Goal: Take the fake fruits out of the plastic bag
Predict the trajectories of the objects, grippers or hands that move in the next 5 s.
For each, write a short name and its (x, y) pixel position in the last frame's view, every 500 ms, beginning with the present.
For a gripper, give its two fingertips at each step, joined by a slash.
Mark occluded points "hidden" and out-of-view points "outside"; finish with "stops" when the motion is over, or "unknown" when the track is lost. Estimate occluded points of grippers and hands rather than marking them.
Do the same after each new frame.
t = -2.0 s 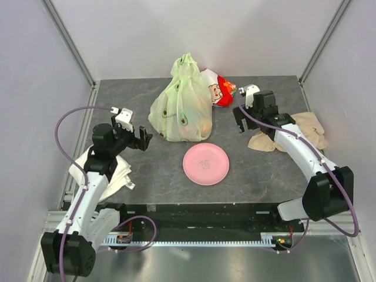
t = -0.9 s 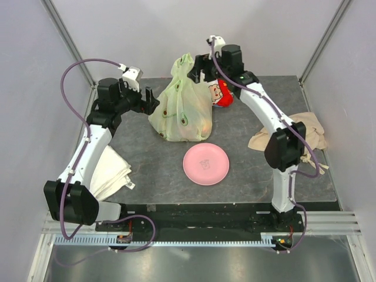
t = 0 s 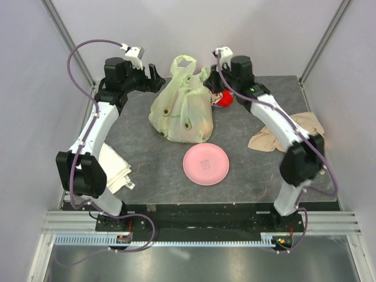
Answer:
light green plastic bag: (182, 105) (185, 107) (186, 108) (187, 105) (189, 97) (187, 102) (188, 105) (190, 107) (190, 107) (174, 87) (158, 71)
robot's left gripper: (149, 78)/(165, 81) (179, 71)/(194, 76) (185, 63)/(200, 70) (197, 67)/(197, 67) (150, 27)/(150, 27) (158, 28)/(174, 39) (189, 69)/(201, 76) (187, 53)/(201, 60) (196, 66)/(196, 66) (158, 42)/(158, 42) (130, 31)/(130, 31)
robot's right gripper: (204, 83)/(204, 83) (218, 115)/(218, 115) (220, 117)/(220, 117) (222, 113)/(222, 113) (220, 58)/(220, 58) (213, 76)/(213, 76) (219, 109)/(219, 109) (221, 114)/(221, 114) (222, 114)/(222, 114) (213, 88)/(213, 88) (198, 54)/(198, 54)

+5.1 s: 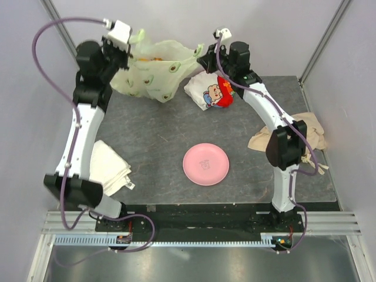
light green plastic bag: (156, 69) (162, 97) (168, 120) (168, 120) (168, 120) (165, 114) (160, 117) (157, 120) (157, 120) (156, 118) (159, 117)
toy pineapple: (157, 66) (168, 93) (174, 116) (174, 116) (174, 116) (170, 112) (165, 114) (163, 116) hidden (165, 107) (163, 104)
red bell pepper: hidden hidden (179, 127) (179, 127) (179, 127) (174, 125) (170, 125) (172, 127) stops
yellow-green mango: (144, 62) (152, 103) (159, 136) (159, 136) (158, 136) (153, 130) (152, 128) (153, 130) (154, 128) (156, 126) (157, 126)
red-orange mango: hidden (142, 103) (148, 135) hidden hidden (144, 124) (142, 123) (142, 127) stops
robot's left gripper: (130, 43)/(130, 43) (145, 131)/(145, 131) (122, 123)/(139, 134) (141, 122)/(156, 136) (155, 136)/(155, 137) (126, 105)/(126, 105) (138, 122)/(138, 122) (133, 121)/(133, 121) (134, 124)/(134, 124) (130, 124)/(130, 124) (131, 123)/(131, 123)
robot's right gripper: (199, 59)/(199, 59) (221, 131)/(221, 131) (216, 108)/(224, 100) (189, 120)/(192, 116) (176, 112)/(179, 109) (169, 93)/(175, 88) (157, 108)/(161, 103) (155, 129)/(163, 121) (153, 129)/(168, 123) (168, 123)/(173, 121) (175, 123)/(175, 123)

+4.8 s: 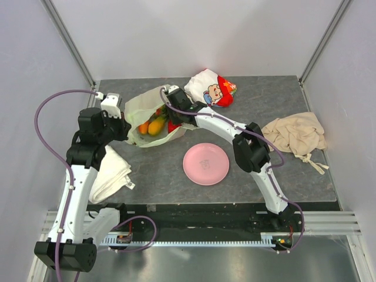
light green plastic bag: (156, 118) (162, 115) (163, 123) (164, 126) (167, 128) (171, 130) (171, 128) (170, 127) (170, 127) (170, 127) (166, 110)
toy pineapple: (165, 107) (161, 102) (180, 136) (188, 145) (193, 147) (198, 162) (199, 158) (201, 155) (203, 156) stops
round orange fruit: hidden hidden (188, 113) (187, 115) (190, 120) (195, 124) (193, 120) (192, 118) (192, 118) (192, 118) hidden
red bell pepper: (173, 125) (174, 127) (174, 136) (174, 142) (177, 143) (181, 141) (181, 136) (181, 134) (181, 134) (181, 134) hidden
yellow-green mango: (156, 126) (157, 126) (158, 133) (159, 137) (163, 139) (169, 138) hidden hidden hidden hidden hidden
red-orange mango: (145, 126) (143, 125) (147, 129) (148, 131) (152, 134) (157, 134) hidden hidden hidden hidden hidden
pink peach: (156, 111) (151, 111) (156, 118) (158, 122) (163, 124) (168, 126) (167, 125) (166, 124) (166, 123) (166, 123) hidden
small yellow fruit: hidden (143, 112) (145, 119) (146, 122) (151, 123) (156, 125) (157, 124) (157, 123) (157, 123) (157, 123) hidden
robot's left gripper: (130, 125)/(130, 125) (131, 117)/(131, 117) (129, 109)/(129, 109) (130, 109)/(130, 109) (130, 110)/(130, 110) (132, 110)/(132, 110) (134, 109)/(134, 109) (135, 107)/(135, 107) (137, 106)/(137, 106) (138, 106)/(138, 106) (137, 84)/(137, 84)
robot's right gripper: (173, 120)/(173, 120) (177, 120)/(177, 120) (205, 153)/(205, 153) (214, 153)/(214, 153) (220, 152)/(220, 152) (222, 165)/(222, 165) (223, 156)/(223, 156) (226, 159)/(225, 148) (228, 144)/(230, 127) (204, 130)/(212, 117) (195, 93)/(195, 93)

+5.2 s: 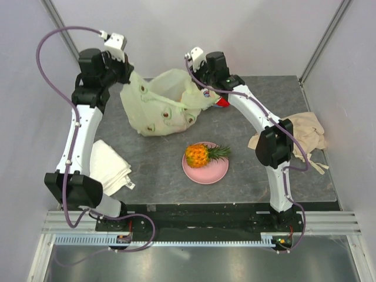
light green plastic bag: (164, 103) (167, 111) (169, 117) (168, 118) (166, 116) (165, 113) (166, 112) (169, 110) (171, 110) stops
round orange fruit: hidden hidden (182, 110) hidden hidden hidden hidden hidden (176, 106) (172, 116) (177, 139)
red bell pepper: hidden hidden (170, 119) (170, 120) (171, 119) (172, 117) (175, 117) (179, 117) (183, 118) stops
yellow-green mango: hidden hidden (156, 124) (158, 126) (159, 124) (160, 122) (162, 122) (166, 122) (169, 122) stops
red-orange mango: hidden hidden (146, 119) hidden hidden (149, 119) (151, 119) (154, 118) (156, 118) stops
pink peach: hidden hidden (164, 112) hidden hidden (163, 107) (165, 108) (167, 108) (169, 109) stops
robot's left gripper: (133, 67)/(133, 67) (125, 52)/(125, 52) (139, 131)/(139, 131) (134, 126)/(134, 126) (135, 119)/(135, 119) (138, 119)/(138, 119) (139, 119)/(139, 119) (139, 118)/(139, 118) (140, 116)/(140, 116) (140, 111)/(140, 111) (140, 111)/(140, 111)
robot's right gripper: (193, 80)/(193, 80) (197, 78)/(197, 78) (204, 119)/(211, 111) (178, 126)/(180, 120) (165, 113)/(169, 106) (176, 107)/(187, 97) (180, 106)/(192, 96) (180, 106)/(190, 97) (173, 105)/(182, 95) (171, 119)/(177, 109) (181, 148)/(182, 132)

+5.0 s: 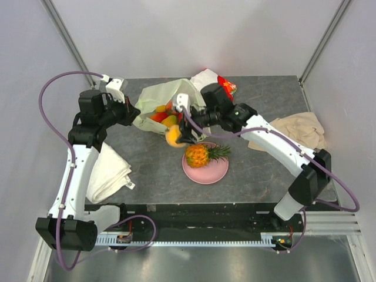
round orange fruit: (176, 136) (195, 169) (197, 171) (195, 171) (193, 170) (192, 170) (186, 167) (177, 169) (152, 183) (131, 194) (112, 203)
robot's right gripper: (177, 140)/(178, 125) (200, 175)/(196, 158) (197, 179)/(194, 163) (194, 178)/(191, 163) (193, 178)/(191, 162) (193, 175)/(192, 160) (188, 173)/(188, 155) (186, 171)/(187, 154) (181, 179)/(180, 159) (147, 189)/(149, 171) (127, 202)/(131, 187)

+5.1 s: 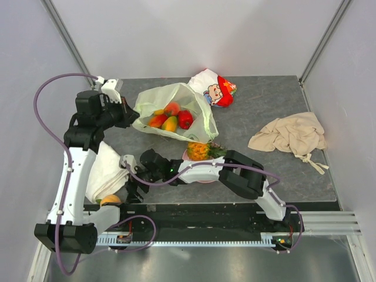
light green plastic bag: (176, 113) (175, 117) (173, 121) (172, 124) (169, 127) (169, 127) (171, 122) (174, 117) (172, 127) stops
round orange fruit: (110, 203) (111, 203) (112, 203) (111, 203) (107, 203) (108, 200) (127, 179) (147, 180) (173, 190) (185, 177) (191, 163)
robot's left gripper: (139, 114)/(139, 114) (115, 119)/(133, 124) (95, 137)/(116, 141) (109, 117)/(126, 124) (116, 120)/(132, 129) (118, 122)/(133, 130) (119, 113)/(134, 120) (120, 105)/(134, 111) (119, 108)/(134, 117) (122, 106)/(136, 114) (122, 104)/(137, 111)
robot's right gripper: (127, 203)/(130, 187) (129, 199)/(133, 185) (121, 190)/(126, 177) (115, 202)/(123, 195) (106, 207)/(114, 202) (109, 206)/(115, 202) (126, 180)/(133, 176) (147, 183)/(152, 174) (174, 196)/(177, 186) (185, 175)/(186, 161) (190, 167)/(194, 153)

